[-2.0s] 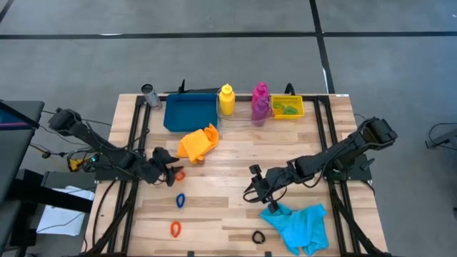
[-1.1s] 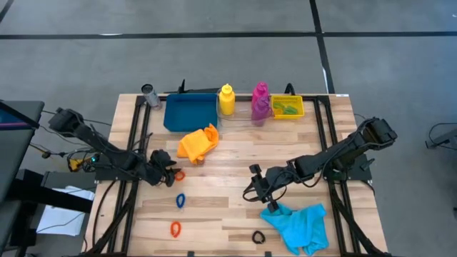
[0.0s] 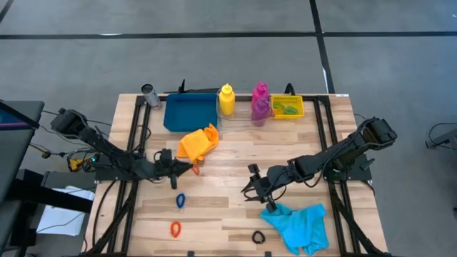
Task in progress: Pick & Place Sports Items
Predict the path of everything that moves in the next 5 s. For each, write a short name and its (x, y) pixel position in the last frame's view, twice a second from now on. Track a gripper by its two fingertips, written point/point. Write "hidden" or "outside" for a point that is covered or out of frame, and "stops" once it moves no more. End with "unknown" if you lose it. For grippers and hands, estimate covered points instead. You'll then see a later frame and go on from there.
orange elastic band: (195, 169) (198, 150) (216, 141) (236, 139) (241, 138) (240, 139) (239, 140) (239, 142) (244, 140) (255, 130) (278, 107)
robot's left gripper: (194, 165)/(194, 165) (195, 145)/(195, 145) (216, 136)/(216, 136) (237, 141)/(237, 141) (236, 140)/(236, 140) (236, 142)/(236, 142) (236, 141)/(236, 141) (236, 141)/(236, 141) (233, 140)/(237, 147) (224, 133)/(229, 143) (217, 131)/(223, 140)
robot's right gripper: (245, 201)/(241, 193) (231, 176)/(232, 167) (230, 155)/(232, 147) (232, 149)/(236, 142) (234, 148)/(237, 141) (234, 148)/(237, 141) (234, 148)/(237, 141) (235, 145)/(236, 145) (236, 145)/(236, 145) (249, 130)/(249, 130) (276, 105)/(276, 105)

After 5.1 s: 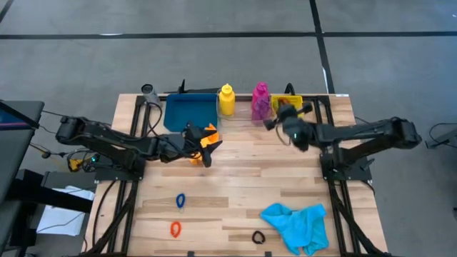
orange elastic band: (283, 102) hidden hidden hidden hidden hidden (278, 111) stops
robot's left gripper: (217, 132)/(223, 141) (217, 133)/(222, 142) (217, 133)/(222, 142) (217, 133)/(222, 142) (217, 133)/(222, 142) (217, 131)/(222, 140) (214, 118)/(221, 126) (221, 116)/(226, 126) (226, 126)/(228, 137) (227, 132)/(228, 144) (227, 137)/(228, 148)
robot's right gripper: (279, 99)/(279, 99) (285, 96)/(286, 96) (288, 95)/(289, 95) (281, 99)/(283, 98) (279, 100)/(286, 96) (279, 97)/(287, 94) (270, 130)/(276, 123) (262, 187)/(263, 177) (264, 211)/(262, 201) (259, 233)/(253, 224) (260, 232)/(253, 224)

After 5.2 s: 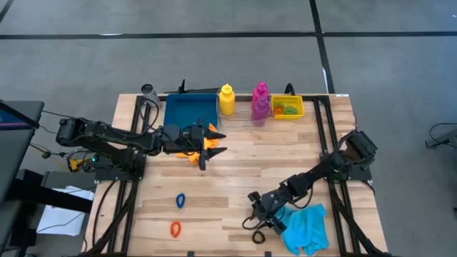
black elastic band: (258, 237) (258, 237) (258, 237) (258, 236) (257, 232) (256, 229) (257, 230) (256, 231) (259, 202) (268, 154) hidden
robot's left gripper: (227, 137)/(228, 148) (227, 148)/(227, 159) (226, 151)/(226, 162) (226, 149)/(227, 161) (226, 149)/(227, 160) (226, 148)/(227, 160) (226, 148)/(227, 159) (226, 148)/(227, 159) (226, 146)/(227, 158) stops
robot's right gripper: (257, 230)/(252, 222) (261, 239)/(254, 231) (262, 241)/(256, 233) (260, 237)/(254, 229) (258, 231)/(253, 223) (256, 230)/(251, 221) (257, 230)/(254, 225) (253, 231)/(253, 231) (248, 203)/(248, 203) (272, 141)/(272, 141) (284, 103)/(284, 103)

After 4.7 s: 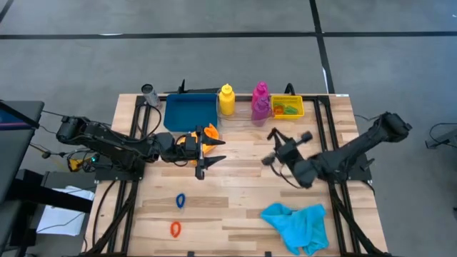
black elastic band: (271, 134) hidden hidden hidden (289, 102) (288, 101) hidden (288, 101) stops
robot's left gripper: (226, 144)/(227, 157) (226, 144)/(227, 157) (226, 147)/(227, 159) (226, 146)/(227, 158) (226, 146)/(227, 158) (226, 147)/(227, 159) (226, 145)/(226, 158) (211, 153)/(211, 167) (199, 185)/(197, 199) (199, 195)/(198, 208) (186, 191)/(186, 202)
robot's right gripper: (274, 129)/(274, 129) (297, 88)/(297, 88) (291, 93)/(292, 93) (294, 98)/(295, 98) (293, 97)/(298, 96) (288, 96)/(294, 94) (256, 118)/(260, 111) (255, 176)/(255, 168) (256, 207)/(254, 199) (248, 213)/(246, 205) (248, 215)/(247, 207)

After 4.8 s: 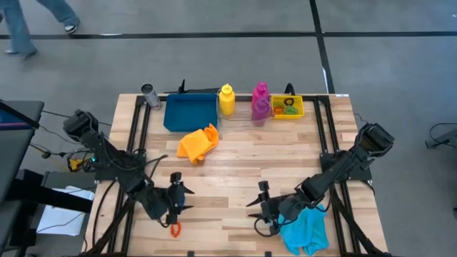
blue elastic band: (181, 201) (181, 201) (181, 201) (182, 201) (183, 202) (188, 205) (200, 200) (217, 179) (231, 170) (234, 171) (235, 172)
robot's left gripper: (194, 194)/(193, 206) (182, 191)/(186, 200) (176, 191)/(181, 199) (177, 192)/(182, 199) (186, 196)/(187, 201) (188, 200)/(188, 201) (206, 199)/(206, 200) (221, 172)/(222, 173) (234, 164)/(234, 165) (237, 168)/(237, 169) (237, 169)/(237, 170)
robot's right gripper: (248, 215)/(247, 207) (246, 209)/(245, 201) (247, 208)/(246, 200) (248, 210)/(247, 202) (248, 209)/(247, 201) (248, 209)/(247, 201) (247, 208)/(247, 199) (239, 192)/(241, 184) (236, 178)/(238, 171) stops

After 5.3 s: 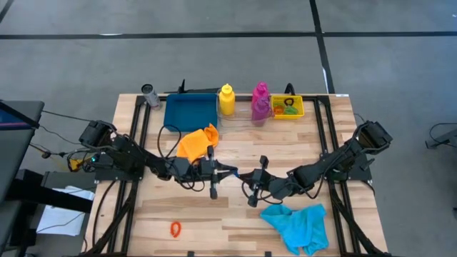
blue elastic band: (236, 173) (240, 157) (245, 142) (249, 130) hidden hidden hidden hidden (286, 105) stops
robot's left gripper: (237, 170)/(237, 171) (236, 158)/(238, 169) (214, 121)/(222, 133) (213, 127)/(219, 139) (217, 135)/(221, 147) (217, 132)/(221, 145) (217, 132)/(221, 145) (217, 132)/(221, 145) (217, 134)/(222, 147) (221, 160)/(220, 173) (195, 206)/(191, 219)
robot's right gripper: (237, 176)/(237, 176) (237, 176)/(237, 176) (244, 161)/(244, 161) (255, 122)/(255, 122) (279, 82)/(279, 82) (292, 99)/(292, 99) (292, 98)/(294, 97) (287, 92)/(291, 90) (259, 165)/(256, 160) (255, 201)/(253, 196) (251, 207)/(249, 202)

